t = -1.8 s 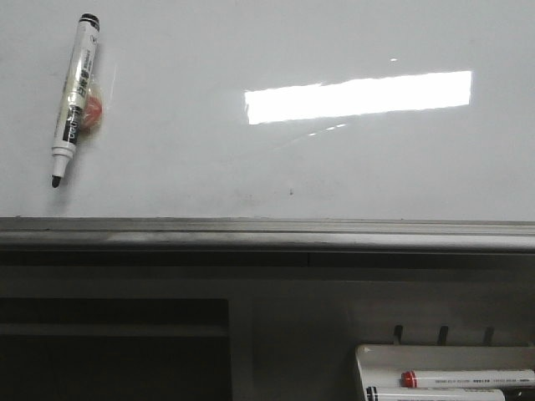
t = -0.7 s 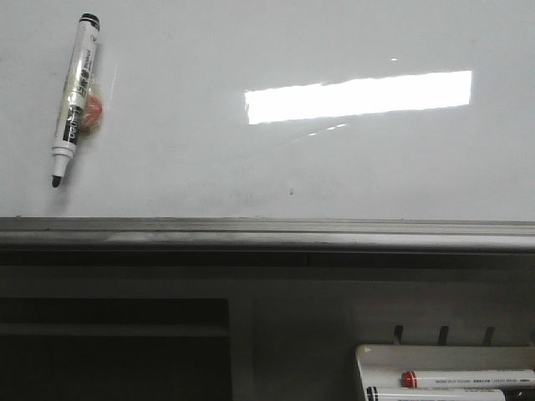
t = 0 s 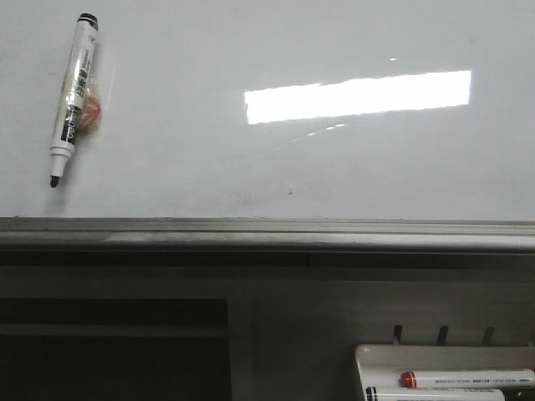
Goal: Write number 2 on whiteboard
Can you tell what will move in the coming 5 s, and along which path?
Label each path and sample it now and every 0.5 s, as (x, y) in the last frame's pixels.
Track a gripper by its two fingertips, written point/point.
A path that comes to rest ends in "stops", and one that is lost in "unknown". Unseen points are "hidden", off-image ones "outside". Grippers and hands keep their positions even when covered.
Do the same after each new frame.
white marker with black tip and taped red magnet: (75, 99) (75, 99) (75, 99) (75, 99) (75, 99) (75, 99) (77, 99) (99, 95) (175, 85) (189, 100) (183, 110)
left gripper: outside outside outside outside (100, 80)/(37, 45) (103, 115)/(50, 69) (102, 149)/(58, 110) (105, 148)/(81, 127) (150, 153)/(123, 112) (159, 163)/(133, 115) (156, 173)/(131, 124)
right gripper: outside outside outside outside outside outside outside outside outside (214, 52)/(238, 71) (197, 76)/(222, 88)

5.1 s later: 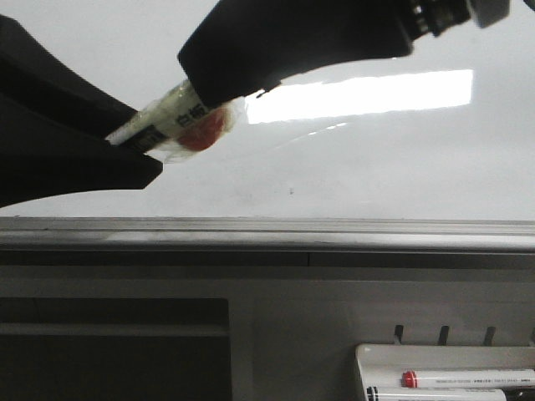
white marker with black tip and taped red magnet: (181, 112) (197, 53) (206, 27) (204, 50) (255, 24) (261, 119) (217, 152) (350, 160) (315, 126) (298, 115) (278, 105)
left gripper: (155, 175)/(130, 125) outside outside outside outside outside outside outside outside (189, 147)/(167, 92) (205, 174)/(186, 119)
right gripper: (193, 82)/(217, 92) (215, 31)/(233, 36) (223, 8)/(238, 11) (211, 28)/(226, 35) (264, 6)/(278, 8) (272, 99)/(286, 104) (223, 132)/(238, 136) (365, 138)/(379, 144) (339, 90)/(357, 99) (323, 79)/(342, 89) (303, 68)/(323, 78)

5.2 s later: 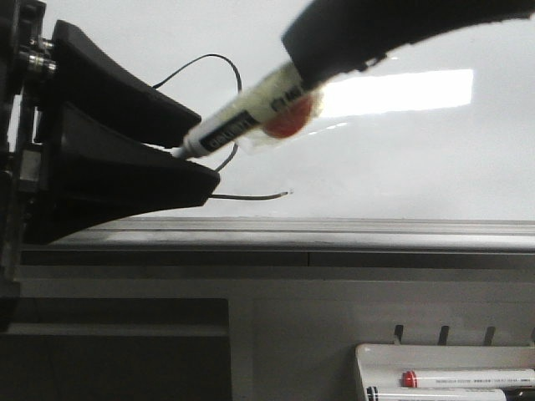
white marker with black tip and taped red magnet: (270, 101) (258, 96) (247, 90) (129, 69) (63, 70) (75, 104) (76, 110) stops
left gripper: (212, 188)/(195, 132) (218, 171)/(196, 124) (224, 155)/(197, 117) (128, 124)/(108, 64) (76, 117)/(60, 43) (88, 148)/(72, 70) (99, 147)/(76, 70) (104, 124)/(63, 43) outside outside outside
right gripper: (294, 63)/(314, 74) (265, 51)/(297, 60) (237, 38)/(280, 46) outside outside outside outside outside outside outside outside

